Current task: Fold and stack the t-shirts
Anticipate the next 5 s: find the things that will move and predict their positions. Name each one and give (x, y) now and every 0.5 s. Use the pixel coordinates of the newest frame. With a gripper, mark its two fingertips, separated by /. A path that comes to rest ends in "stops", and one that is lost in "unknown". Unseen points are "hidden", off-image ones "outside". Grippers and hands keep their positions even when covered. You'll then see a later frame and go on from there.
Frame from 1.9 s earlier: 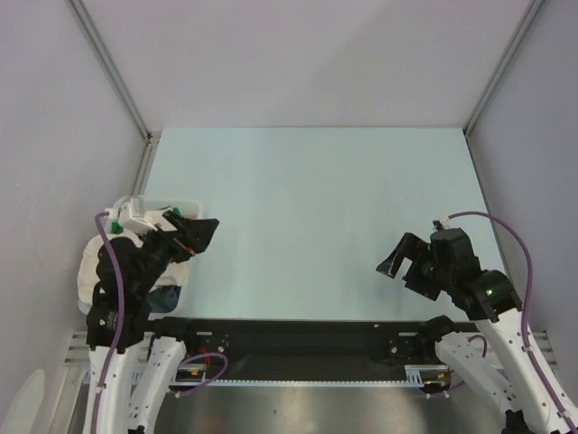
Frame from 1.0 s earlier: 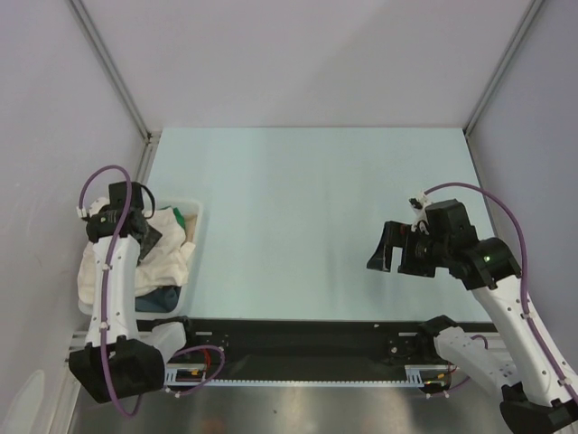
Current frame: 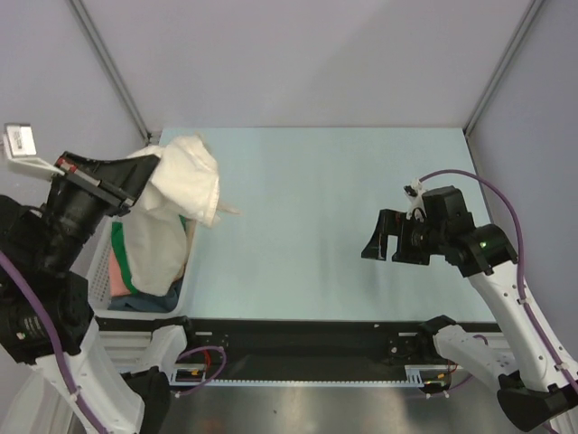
cream t-shirt: (164, 206) (251, 230) (320, 252) (312, 265) (312, 265) (312, 265) (312, 265) (314, 243) (302, 228) (289, 215) (278, 208)
robot's left gripper: (155, 152)/(155, 152) (301, 169)/(301, 169) (331, 202)/(349, 202) (301, 251)/(320, 256) (313, 272)/(328, 280) (306, 271)/(326, 283) (313, 277)/(313, 277) (298, 215)/(298, 215) (238, 183)/(238, 183) (237, 139)/(237, 139) (203, 120)/(203, 120)
robot's right gripper: (363, 254)/(391, 258) (364, 241)/(394, 246) (375, 241)/(405, 247) (375, 257)/(396, 266) (360, 268)/(377, 278) (358, 265)/(370, 272) (362, 267)/(362, 267) (371, 197)/(371, 197) (394, 207)/(394, 207) (394, 160)/(394, 160) (369, 184)/(369, 184)

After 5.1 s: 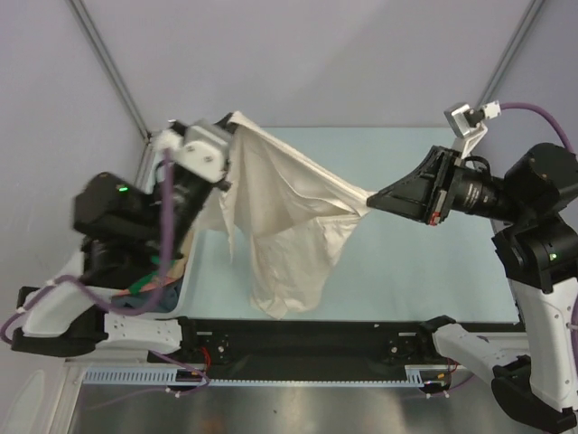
cream t-shirt: (278, 215) (320, 232) (326, 243) (326, 243) (326, 243) (323, 231) (319, 211) stops
robot's left gripper: (232, 112)/(232, 112) (345, 137)/(346, 137) (256, 145)/(282, 154) (258, 218)/(287, 225) (263, 259)/(286, 264) (266, 239)/(266, 239) (226, 170)/(249, 174) (237, 228)/(249, 229) (240, 230)/(248, 228) (243, 234)/(253, 232) (246, 231)/(254, 229)
robot's right gripper: (368, 197)/(368, 197) (407, 208)/(407, 208) (400, 227)/(428, 241) (369, 249)/(391, 263) (356, 256)/(369, 262) (361, 245)/(361, 245) (361, 206)/(380, 217) (364, 264)/(369, 268) (361, 260)/(370, 268) stops

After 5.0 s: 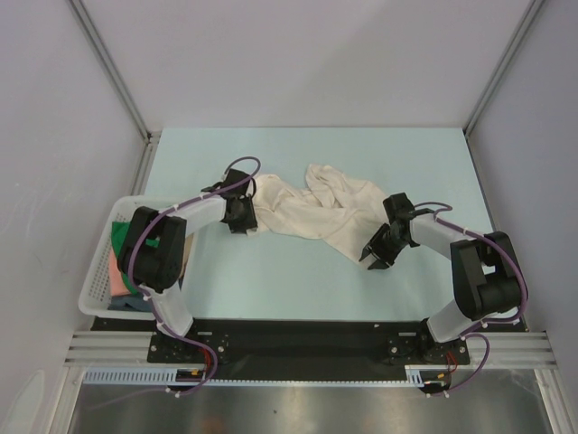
cream t-shirt: (319, 210) (319, 210) (320, 210) (321, 210) (311, 203) (307, 187) (331, 197) (357, 245) (352, 243) (377, 218) (345, 256)
robot's left gripper: (246, 231)/(254, 229) (250, 230)/(250, 230) (247, 228)/(247, 228) (230, 221)/(230, 221) (205, 206)/(205, 206) (196, 171)/(196, 171) (189, 125)/(189, 125) (116, 152)/(116, 152) (180, 88)/(180, 88) (95, 144)/(95, 144) (90, 151)/(90, 151)
robot's right gripper: (362, 260)/(369, 267) (364, 261)/(372, 269) (364, 264)/(366, 266) (411, 259)/(411, 259) (441, 211)/(441, 211) (442, 152)/(442, 152) (547, 77)/(547, 77) outside (576, 64)/(576, 64) outside outside

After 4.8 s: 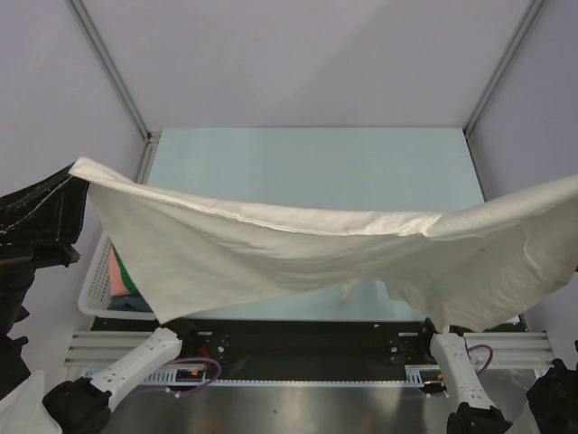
cream t-shirt: (341, 253) (353, 262) (345, 257) (337, 246) (333, 232) (332, 232) (333, 230) (334, 222) (333, 226) (333, 235) (333, 238)
robot's left gripper: (88, 157)/(88, 157) (190, 116)/(190, 116) (248, 167)/(248, 167) (250, 161)/(250, 161) (240, 153)/(240, 153) (240, 154)/(240, 154) (246, 148)/(246, 148) (250, 138)/(250, 138) (237, 158)/(237, 158) (232, 181)/(232, 181) (234, 191)/(234, 191)
robot's right gripper: outside (551, 75)/(551, 75) (428, 135)/(428, 135) (409, 138)/(409, 138) (406, 124)/(406, 124) (401, 137)/(401, 137) (413, 118)/(413, 118) (413, 116)/(413, 116) (431, 134)/(431, 134) (421, 179)/(421, 179) (428, 192)/(428, 192)

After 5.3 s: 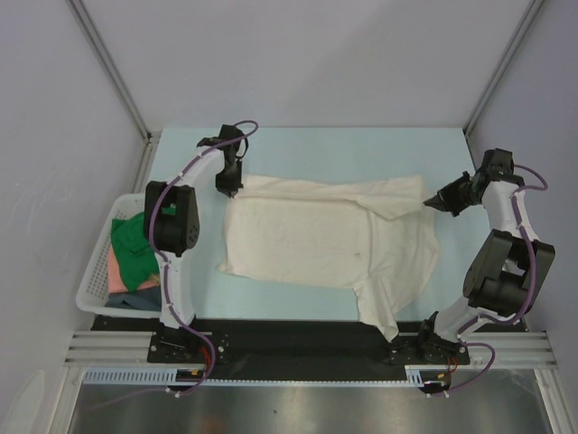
cream t-shirt: (333, 240) (333, 240) (333, 240) (333, 240) (333, 240) (334, 240) (346, 238) (350, 238) (350, 238) (350, 238) (339, 218)
robot's left gripper: (231, 196)/(232, 196) (220, 192)/(238, 190) (232, 191)/(246, 188) (234, 205)/(241, 203) (233, 220)/(238, 218) (233, 230)/(238, 228) (232, 232)/(237, 230) (237, 208)/(250, 205) (233, 181)/(248, 177) (243, 184)/(247, 183) (239, 163)/(239, 163)
robot's right gripper: (427, 203)/(427, 203) (422, 207)/(439, 220) (412, 192)/(429, 205) (425, 221)/(436, 233) (429, 233)/(442, 246) (437, 253)/(440, 256) (460, 244)/(462, 245) (446, 194)/(465, 206) (426, 176)/(445, 188) (418, 182)/(429, 189) (415, 165)/(415, 166)

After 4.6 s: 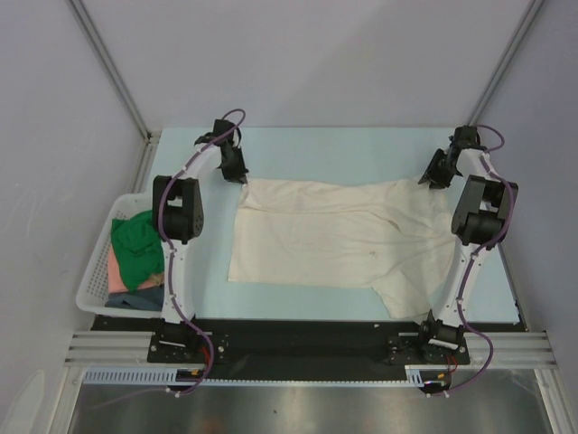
cream t-shirt: (350, 238) (338, 216) (338, 216) (338, 216) (338, 216) (338, 216) (338, 216) (337, 217) (333, 220) stops
robot's left gripper: (246, 183)/(246, 183) (235, 160)/(237, 160) (222, 167)/(233, 164) (243, 195)/(251, 192) (314, 233)/(322, 234) (302, 227)/(309, 229) (289, 228)/(296, 229) (280, 222)/(287, 222) (277, 221)/(284, 221) stops
robot's right gripper: (420, 183)/(426, 187) (411, 159)/(415, 162) (420, 162)/(434, 173) (413, 205)/(423, 214) (408, 244)/(418, 253) (377, 282)/(378, 282) (376, 277)/(376, 277) (360, 285)/(360, 285) (350, 259)/(361, 263) (398, 280)/(407, 290) (400, 282)/(407, 289)

